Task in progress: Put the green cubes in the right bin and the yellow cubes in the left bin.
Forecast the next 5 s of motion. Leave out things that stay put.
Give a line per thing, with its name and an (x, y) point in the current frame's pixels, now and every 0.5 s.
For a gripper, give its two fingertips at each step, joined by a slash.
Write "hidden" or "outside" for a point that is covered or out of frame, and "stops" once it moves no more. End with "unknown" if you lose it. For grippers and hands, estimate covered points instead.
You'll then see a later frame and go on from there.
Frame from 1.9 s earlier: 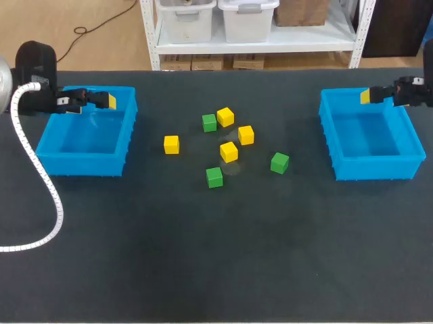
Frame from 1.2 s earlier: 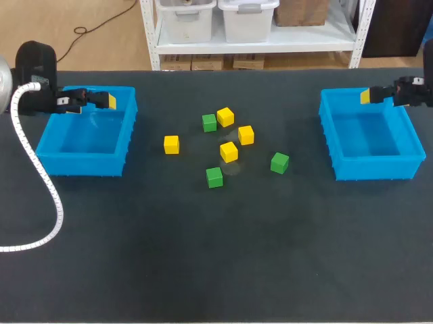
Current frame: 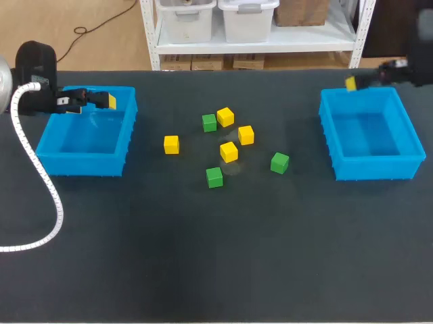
green cube: (279, 163) (279, 163) (279, 163) (279, 163) (280, 163) (280, 163) (285, 155) (298, 128) (356, 115) (350, 141) hidden
robot's left gripper: (80, 109)/(112, 106) (80, 110)/(112, 106) (81, 114)/(113, 110) (82, 116)/(114, 112) stops
robot's right gripper: (351, 87)/(382, 82) (294, 107)/(323, 90) (265, 150)/(288, 129) (268, 162)/(290, 140) (271, 173)/(294, 150) (271, 172)/(295, 148) (279, 164)/(294, 150) (283, 115)/(293, 108) (350, 100)/(364, 96) (323, 98)/(358, 89) (227, 124)/(267, 112)

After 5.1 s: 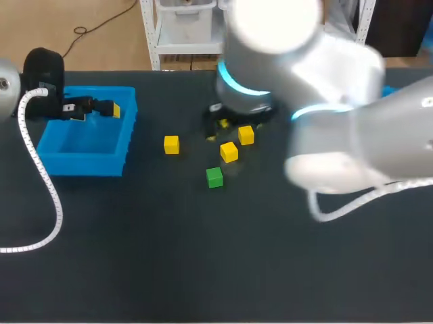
green cube: (214, 178) (214, 178) (214, 178) (214, 175) (224, 146) (280, 112) (360, 124) (395, 154) stops
robot's right gripper: (216, 135)/(256, 124) (194, 172)/(235, 161) (196, 187)/(235, 175) (204, 182)/(231, 175) (206, 141)/(219, 138) (274, 99)/(289, 98) (361, 115)/(376, 118) (348, 98)/(387, 106) (273, 44)/(316, 35) (204, 57)/(238, 32) (205, 107)/(223, 70)

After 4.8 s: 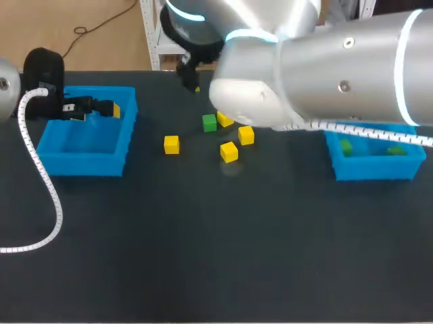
green cube: (209, 123) (209, 123) (209, 123) (209, 123) (209, 123) (209, 123) (209, 118) (210, 105) (211, 92) hidden (344, 90)
robot's right gripper: (197, 86)/(223, 53) (213, 119)/(219, 80) (209, 113)/(199, 77) (213, 108)/(202, 75) (211, 114)/(200, 84) (210, 120)/(201, 93) (211, 132)/(203, 105) (208, 128)/(205, 116) (212, 97)/(211, 87) (268, 73)/(270, 65) (318, 79)/(324, 74)

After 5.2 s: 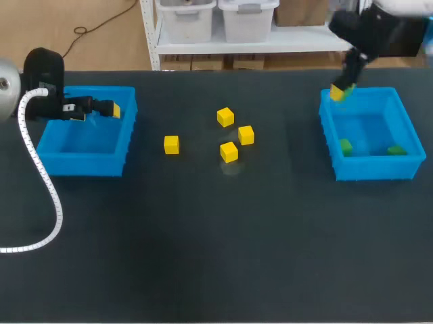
green cube: (344, 90) (371, 121) (384, 160) hidden hidden hidden hidden hidden hidden hidden hidden
robot's left gripper: (84, 116)/(116, 114) (84, 116)/(116, 114) (84, 116)/(116, 114) (84, 116)/(116, 114) (73, 116)/(107, 118) (123, 102)/(155, 108) (156, 116)/(189, 124) (159, 133)/(190, 146) (148, 139)/(182, 146) (151, 144)/(185, 152) (161, 147)/(190, 153)
robot's right gripper: (336, 100)/(343, 95) (362, 126)/(371, 120) (352, 131)/(375, 115) (349, 134)/(378, 114) stops

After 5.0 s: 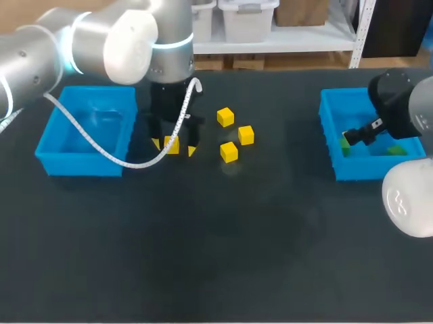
yellow cube: (172, 144) (177, 137) (108, 87) (76, 99) hidden (75, 158) stops
yellow cube: (225, 117) (225, 117) (225, 117) (225, 117) (225, 117) (225, 117) (225, 117) (225, 117) (225, 117) (212, 96) (155, 55)
robot's left gripper: (161, 147)/(190, 153) (172, 142)/(184, 146) (105, 83)/(120, 86) (66, 121)/(85, 122) (107, 91)/(148, 102) (189, 97)/(218, 117) (205, 101)/(227, 121) (211, 105)/(232, 124) (216, 113)/(232, 128) (214, 105)/(222, 112) (146, 57)/(158, 63)

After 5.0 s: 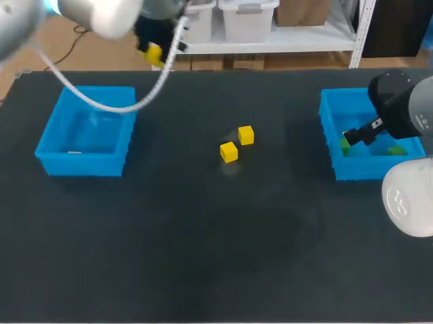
yellow cube: (155, 55) (88, 96) (107, 151) stops
yellow cube: (229, 152) (229, 152) (229, 152) (229, 152) (229, 152) (229, 152) (229, 152) (227, 150) (209, 130) (137, 105) (89, 116)
robot's left gripper: (146, 57)/(158, 63) (79, 99)/(94, 102) (84, 95)/(119, 103) (168, 94)/(201, 113) (212, 127)/(235, 150) (212, 138)/(235, 160) (212, 141)/(236, 162) (219, 149)/(232, 161) (207, 129)/(216, 136) (121, 100)/(134, 105) (77, 116)/(107, 121)

